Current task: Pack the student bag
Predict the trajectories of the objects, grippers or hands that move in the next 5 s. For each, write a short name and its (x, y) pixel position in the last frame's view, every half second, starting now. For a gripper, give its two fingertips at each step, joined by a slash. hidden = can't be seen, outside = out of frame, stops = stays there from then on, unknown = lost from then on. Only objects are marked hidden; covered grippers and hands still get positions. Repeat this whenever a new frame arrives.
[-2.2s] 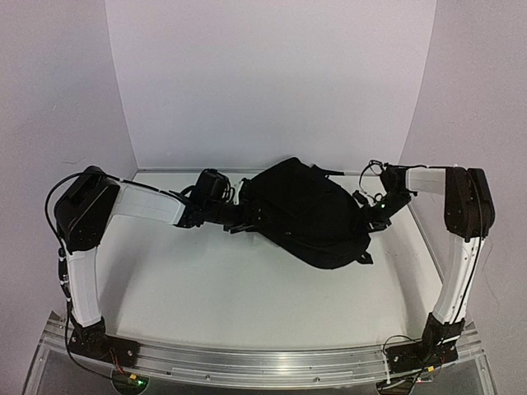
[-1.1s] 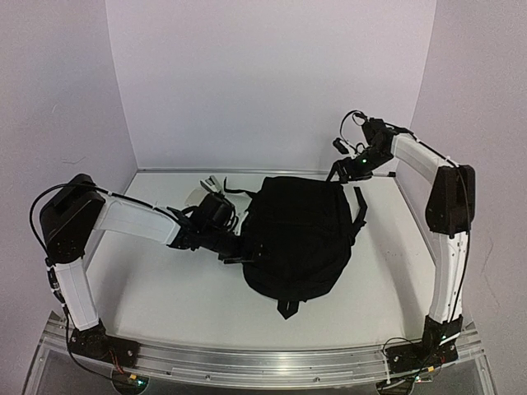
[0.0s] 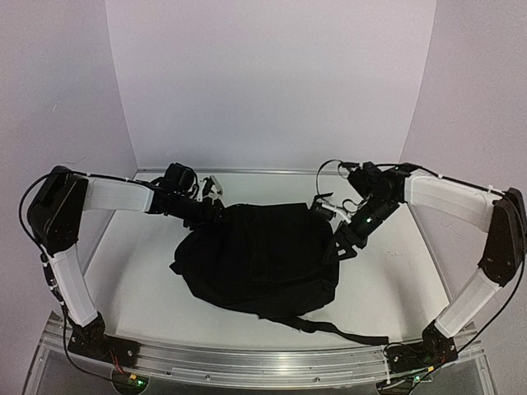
robot's left gripper: (214, 224)/(231, 219) (213, 242)/(231, 243) (204, 262)/(221, 261) (226, 266)/(242, 275) (253, 278)/(262, 298) (255, 273)/(262, 291) (258, 258)/(267, 282) (270, 273)/(273, 283) (270, 280)/(270, 282) (270, 280)/(271, 283) (256, 230)/(278, 246)
robot's right gripper: (324, 261)/(329, 251) (291, 263)/(295, 251) (278, 272)/(280, 264) (276, 262)/(276, 262) (274, 255)/(274, 255) (274, 254)/(274, 254) (274, 253)/(274, 253) (274, 254)/(274, 254) (274, 220)/(274, 220) (274, 205)/(274, 204) (289, 182)/(304, 177)

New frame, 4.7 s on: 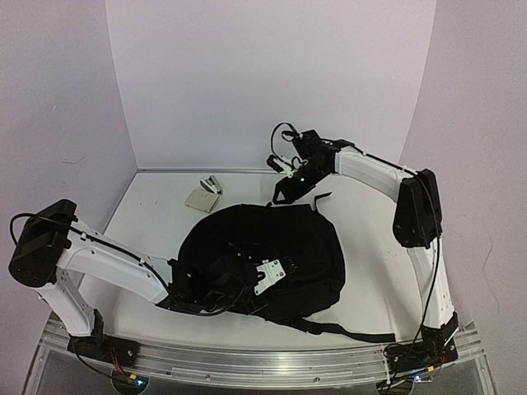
black backpack: (264, 263) (264, 263) (264, 263) (264, 263) (264, 263) (264, 263) (265, 262) (267, 262) (269, 262) (273, 255) (273, 252)
robot's left gripper: (268, 271)/(278, 291) (249, 216)/(276, 228) (253, 237)/(275, 244) (249, 237)/(257, 239) (246, 236)/(251, 237) (238, 236)/(248, 237) (236, 236)/(248, 236) (268, 242)/(273, 242) (276, 244)/(284, 245) (283, 239)/(288, 238) (263, 216)/(286, 216)
robot's right gripper: (275, 202)/(285, 196) (295, 177)/(311, 173) (299, 200)/(315, 198) (284, 209)/(298, 207) (266, 235)/(281, 231) (274, 237)/(274, 237) (278, 219)/(278, 219) (278, 220)/(278, 220) (278, 221)/(279, 221) (288, 211)/(288, 211) (289, 211)/(301, 211)

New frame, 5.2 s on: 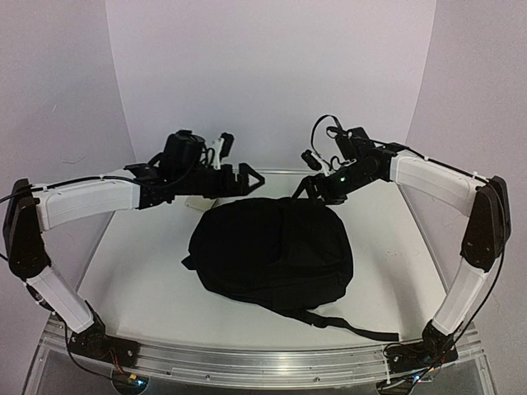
white stapler: hidden (212, 185) (212, 185) (211, 186) (206, 190) (193, 204) (189, 213) (184, 215) (183, 188) (204, 199) (208, 202)
beige wallet: (202, 200) (202, 200) (202, 200) (201, 201) (196, 206) (181, 220) (174, 227) (166, 232) stops
robot's left gripper: (237, 186)/(263, 182) (185, 174)/(210, 163) (200, 175)/(222, 164) (197, 191)/(219, 182) (196, 195)/(209, 191) (187, 208)/(197, 204) (184, 216)/(195, 212) (180, 215)/(190, 212) (181, 186)/(192, 183) (199, 199)/(211, 196) (201, 204)/(213, 201)
robot's right gripper: (292, 203)/(312, 202) (323, 183)/(347, 177) (328, 188)/(352, 181) (335, 189)/(360, 184) (338, 192)/(361, 190) (337, 190)/(360, 189) (337, 189)/(358, 190) (333, 189)/(354, 191) (312, 193)/(333, 192) (287, 208)/(308, 203) (275, 224)/(290, 218)

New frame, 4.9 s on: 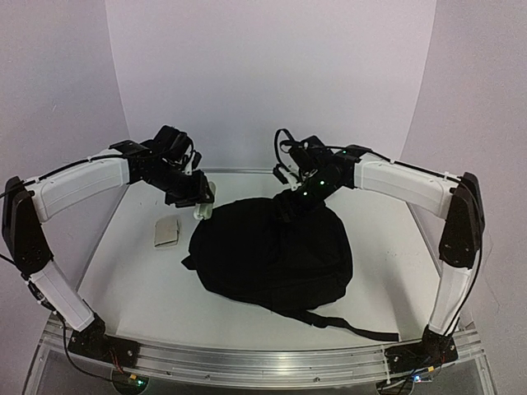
black backpack: (272, 252) (272, 252) (278, 251) (279, 252) (282, 252) (283, 252) (284, 252) (285, 253) (287, 253) (290, 255) (291, 256)
white stapler: (205, 202) (226, 202) (259, 221) (275, 228) (290, 228) (292, 227) (294, 226) (295, 227) hidden hidden hidden
robot's left gripper: (201, 203)/(213, 200) (223, 204)/(234, 201) (256, 222)/(266, 220) (274, 228)/(283, 227) (288, 226)/(300, 226) (288, 231)/(302, 230) (295, 224)/(305, 223) (288, 233)/(302, 231) (301, 227)/(306, 226) (289, 232)/(297, 231) (306, 227)/(311, 226)
robot's right gripper: (274, 219)/(295, 212) (283, 216)/(285, 215) (298, 213)/(298, 213) (297, 205)/(297, 205) (300, 207)/(300, 207) (304, 206)/(304, 206) (304, 207)/(304, 207) (306, 207)/(306, 207) (307, 207)/(307, 207) (310, 209)/(310, 209) (314, 212)/(314, 212)

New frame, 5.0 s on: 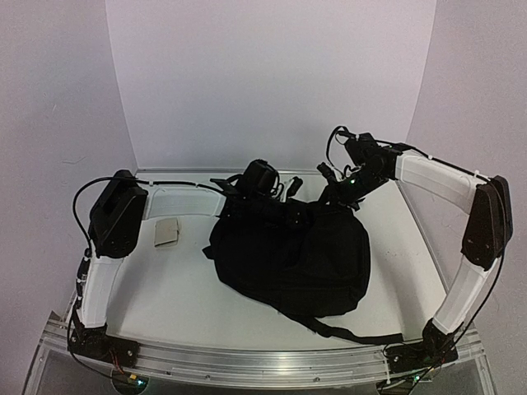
black backpack: (291, 256) (293, 256) (291, 249) stops
beige wallet: (166, 232) (166, 232) (166, 232) (166, 232) (166, 232) (166, 232) (180, 230) (204, 217) (228, 204) (271, 212) (294, 217)
robot's left gripper: (306, 227)/(311, 226) (306, 236)/(320, 234) (199, 207)/(225, 191) (144, 254)/(168, 234) (140, 245)/(160, 228) (154, 236)/(167, 225) (169, 231)/(172, 229) (166, 219)/(168, 217) (201, 188)/(202, 188) (266, 205)/(266, 205) (291, 210)/(291, 209)
robot's right gripper: (314, 212)/(314, 212) (314, 208)/(314, 208) (305, 197)/(305, 197) (299, 203)/(308, 202) (297, 214)/(316, 211) (301, 215)/(313, 212) (310, 214)/(310, 214) (308, 209)/(308, 209) (310, 207)/(310, 207) (311, 202)/(311, 202) (310, 199)/(310, 199)

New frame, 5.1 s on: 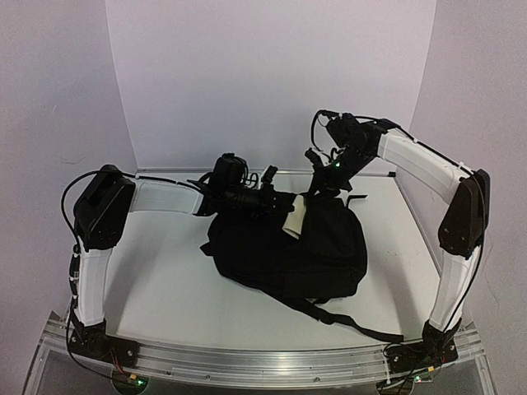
black backpack: (290, 244) (290, 244) (289, 247) (289, 247) (289, 247) (288, 246) (280, 244) (277, 243) (276, 245) (275, 249) (274, 251)
robot's left gripper: (293, 210)/(293, 210) (319, 226)/(319, 225) (288, 220)/(300, 217) (279, 217)/(296, 216) (284, 222)/(308, 222) (282, 222)/(283, 222) (276, 207)/(277, 207) (264, 198)/(276, 195) (221, 234)/(241, 226) (219, 253)/(235, 247) (213, 194)/(228, 190)
robot's right gripper: (309, 198)/(309, 198) (307, 198)/(307, 198) (311, 220)/(311, 220) (315, 213)/(315, 213) (314, 211)/(314, 211) (313, 212)/(313, 212) (279, 212)/(284, 214) (299, 170)/(315, 180) (310, 202)/(326, 207) (312, 232)/(325, 237) (301, 214)/(310, 216)

